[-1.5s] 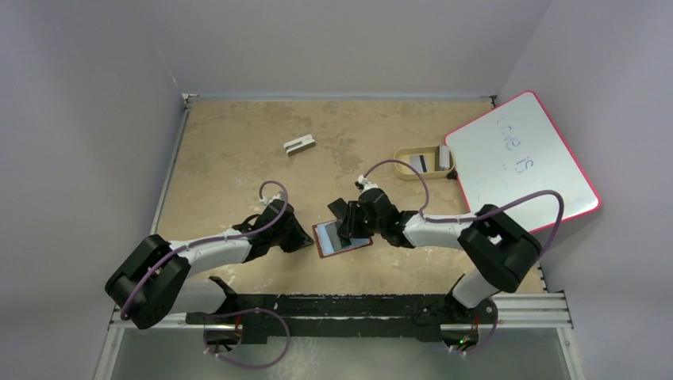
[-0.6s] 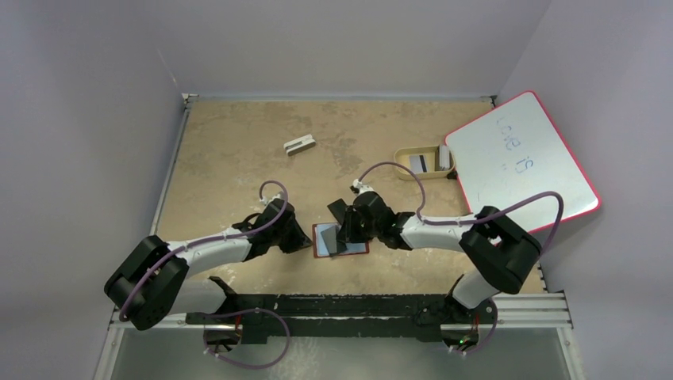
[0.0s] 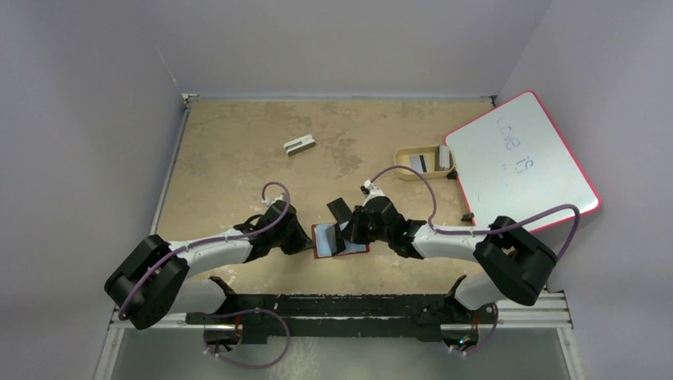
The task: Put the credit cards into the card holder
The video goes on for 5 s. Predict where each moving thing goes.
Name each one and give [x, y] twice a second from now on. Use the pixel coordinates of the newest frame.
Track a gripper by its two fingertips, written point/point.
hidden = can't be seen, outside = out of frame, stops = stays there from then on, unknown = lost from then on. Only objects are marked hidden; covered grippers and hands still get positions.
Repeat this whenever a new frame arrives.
robot's left gripper: [312, 245]/[314, 244] [319, 246]/[320, 245] [320, 246]/[321, 246] [321, 246]/[323, 245] [319, 246]/[321, 245] [319, 243]/[321, 242] [325, 233]/[327, 232] stops
robot's right gripper: [340, 234]/[340, 234] [341, 231]/[341, 231] [341, 231]/[341, 231] [339, 231]/[339, 231] [338, 222]/[347, 222] [346, 228]/[349, 228] [345, 227]/[353, 227] [349, 234]/[359, 237] [346, 236]/[354, 238] [345, 236]/[349, 237] [343, 238]/[346, 239]

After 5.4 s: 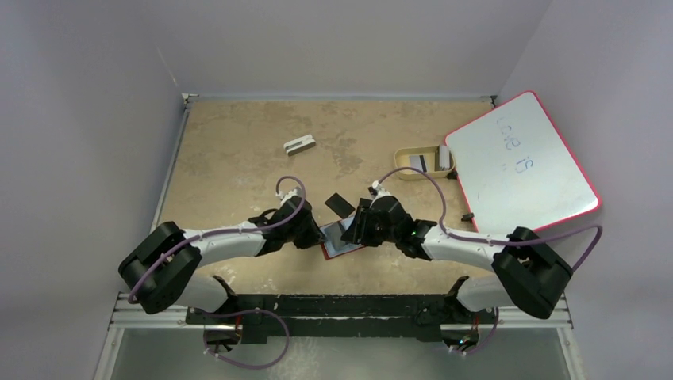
robot's left gripper: [323, 239]/[326, 238] [323, 243]/[325, 241] [325, 244]/[327, 243] [321, 245]/[323, 244] [315, 233]/[323, 229] [334, 202]/[341, 199] [347, 204]/[354, 202] [357, 206]/[362, 205] [360, 206]/[361, 206] [349, 204]/[350, 204] [344, 207]/[350, 205]
robot's right gripper: [343, 237]/[351, 238] [343, 237]/[353, 238] [339, 237]/[348, 238] [336, 240]/[340, 240] [354, 216]/[368, 219] [369, 208]/[382, 212] [366, 207]/[375, 210] [365, 208]/[372, 210] [366, 211]/[374, 213] stops

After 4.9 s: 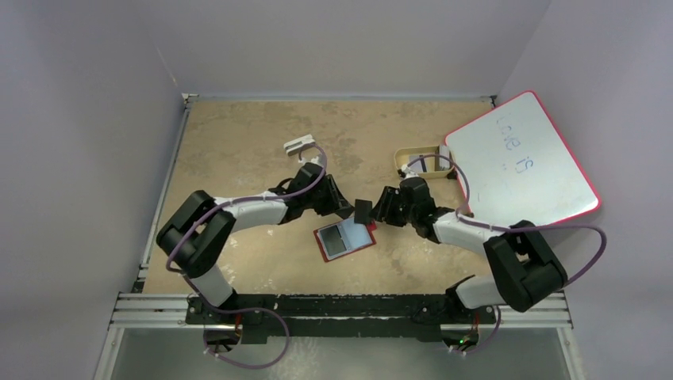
red card holder: [345, 239] [345, 239] [344, 239] [342, 238] [330, 241] stops
black credit card: [332, 241] [332, 241] [331, 241] [330, 241] [316, 243] stops
black credit card: [363, 212] [363, 212] [355, 214] [347, 216] [333, 229] [325, 232] [319, 236] stops
robot's left gripper: [343, 207]/[349, 205] [351, 208]/[357, 205] [359, 206]/[361, 205] [348, 203]/[349, 203] [329, 224]/[330, 224] [322, 223]/[323, 222] [316, 231]/[316, 230] [317, 232]/[318, 231] [318, 230]/[319, 229] [318, 233]/[319, 233] [319, 235]/[320, 235]
robot's right gripper: [370, 214]/[379, 216] [365, 210]/[372, 212] [363, 211]/[369, 213] [368, 219]/[375, 220] [357, 236]/[363, 237] stops

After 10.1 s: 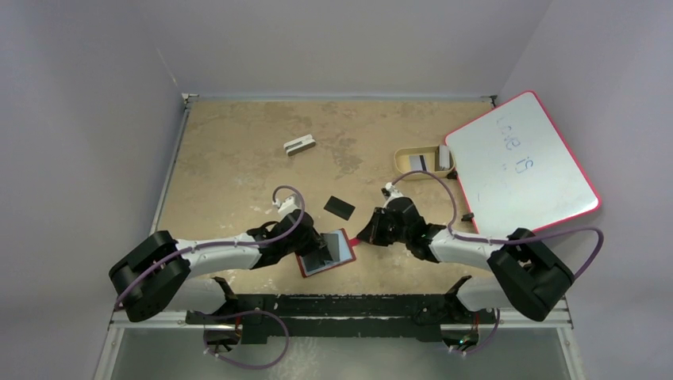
red card holder: [326, 253] [332, 254] [330, 255] [332, 256] [337, 258] [343, 260] [347, 258] [345, 242] [345, 242] [348, 242] [351, 241]
black credit card: [313, 257] [319, 258] [318, 259] [319, 260] [326, 264] [332, 267] [337, 265] [332, 244] [331, 243] hidden hidden
black credit card: [328, 248] [335, 249] [333, 251] [335, 251] [343, 252] [351, 252] [357, 251] [357, 242] stops
robot's left gripper: [323, 243]/[325, 242] [329, 246]/[333, 244] [321, 245]/[330, 241] [327, 251]/[337, 246] [336, 255]/[345, 250] [345, 253]/[355, 249] [348, 254]/[358, 249] [348, 238]/[359, 234] [328, 241]/[342, 236] [309, 241]/[324, 233] [322, 241]/[335, 232]
robot's right gripper: [358, 236]/[358, 236] [364, 238]/[364, 238] [364, 239]/[364, 239] [364, 239]/[364, 239] [364, 238]/[364, 238] stops

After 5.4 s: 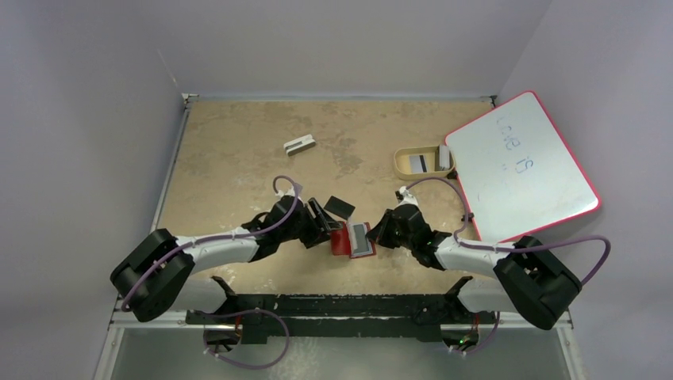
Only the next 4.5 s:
robot's left gripper: [331, 236]/[342, 227] [339, 233]/[349, 225] [351, 229]/[362, 223] [350, 225]/[355, 224] [345, 229]/[351, 227] stops

